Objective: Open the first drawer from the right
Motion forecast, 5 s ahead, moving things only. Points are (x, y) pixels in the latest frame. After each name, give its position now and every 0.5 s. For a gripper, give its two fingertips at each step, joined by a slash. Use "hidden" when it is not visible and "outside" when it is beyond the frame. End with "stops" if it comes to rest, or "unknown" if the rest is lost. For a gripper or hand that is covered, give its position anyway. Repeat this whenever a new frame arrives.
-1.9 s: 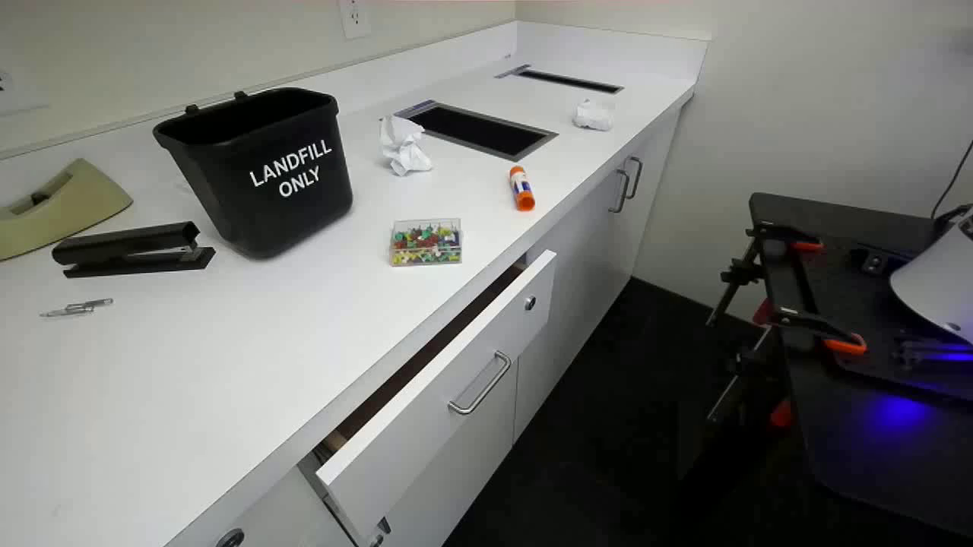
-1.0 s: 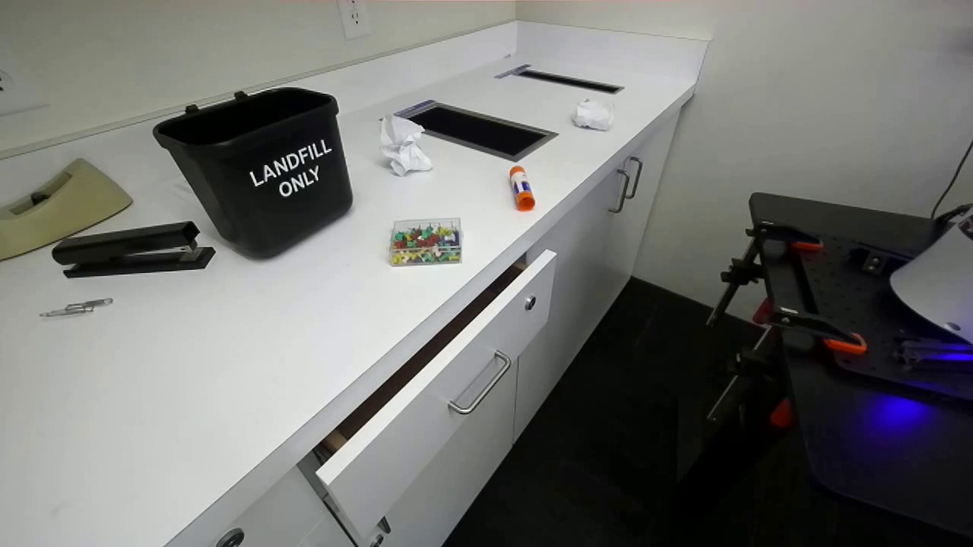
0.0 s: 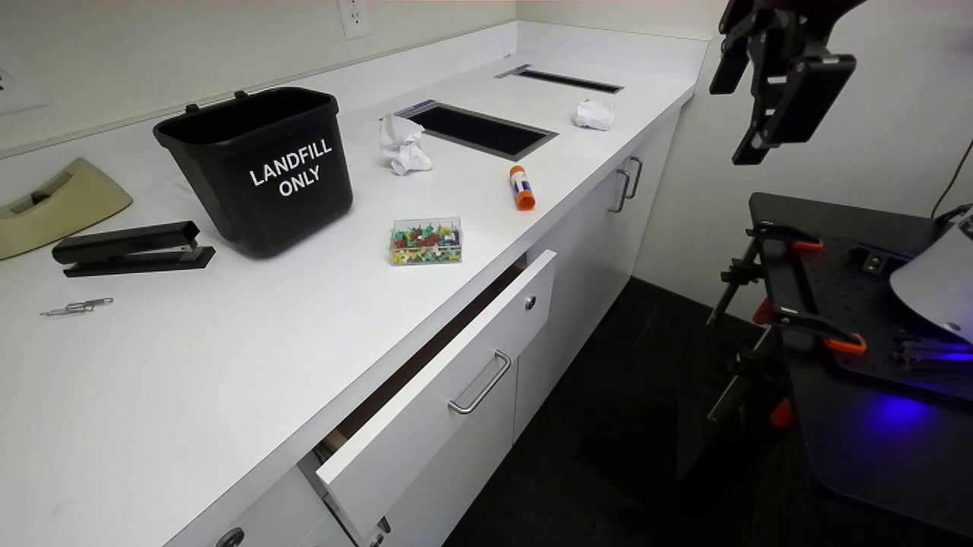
gripper: (718, 93)/(743, 158) (702, 99)/(728, 170) (646, 174)/(669, 252) (603, 272)/(631, 346) (594, 282)/(623, 355) (570, 324)/(600, 395) (546, 365)/(565, 430) (543, 371)/(561, 434) (538, 366)/(553, 420) (493, 370)/(507, 414) (485, 369)/(498, 412)

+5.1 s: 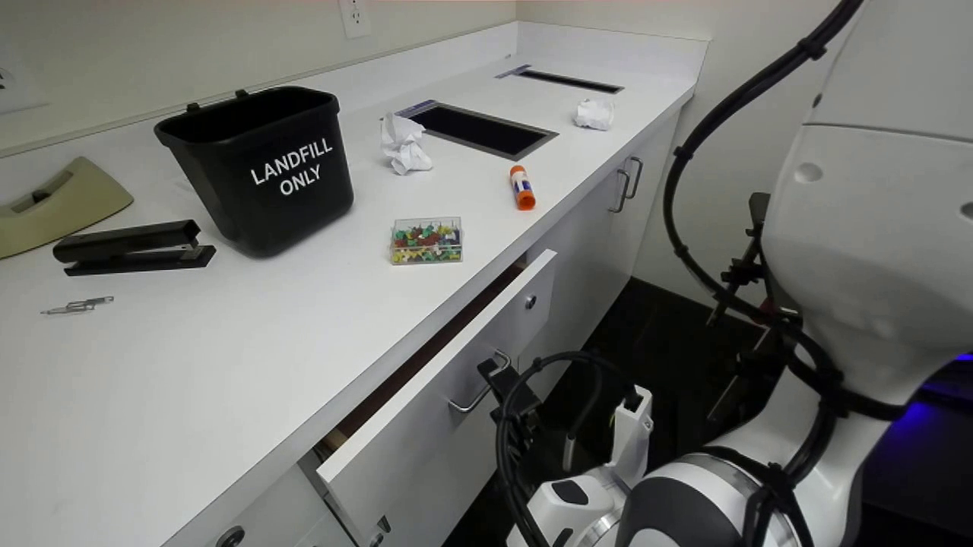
white drawer with metal handle: (435, 386) (435, 386) (435, 386) (435, 387) (436, 387) (461, 397) (490, 407) (503, 413) (516, 418) (523, 421) (512, 416)
gripper: (485, 369)/(497, 411) (479, 374)/(489, 411) (474, 374)/(483, 408) (465, 377)/(470, 397) (469, 386)/(470, 390) (506, 409)/(506, 413) (577, 454)/(575, 458) (656, 505)/(653, 508) (668, 505)/(658, 521) (625, 491)/outside (613, 493)/outside

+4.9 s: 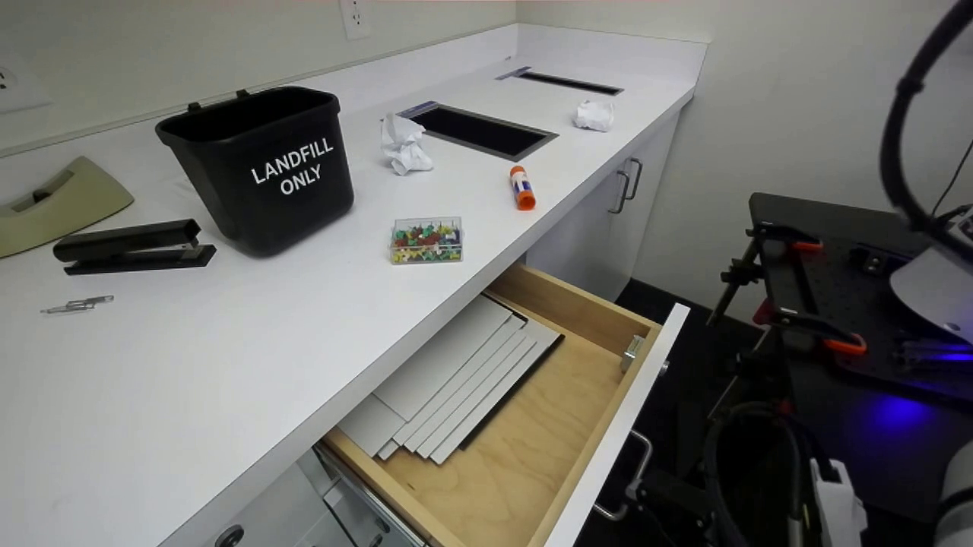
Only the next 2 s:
gripper: (610, 492)/outside (622, 489)/outside (644, 510)/outside (709, 387)/(722, 509) (763, 274)/(762, 385)

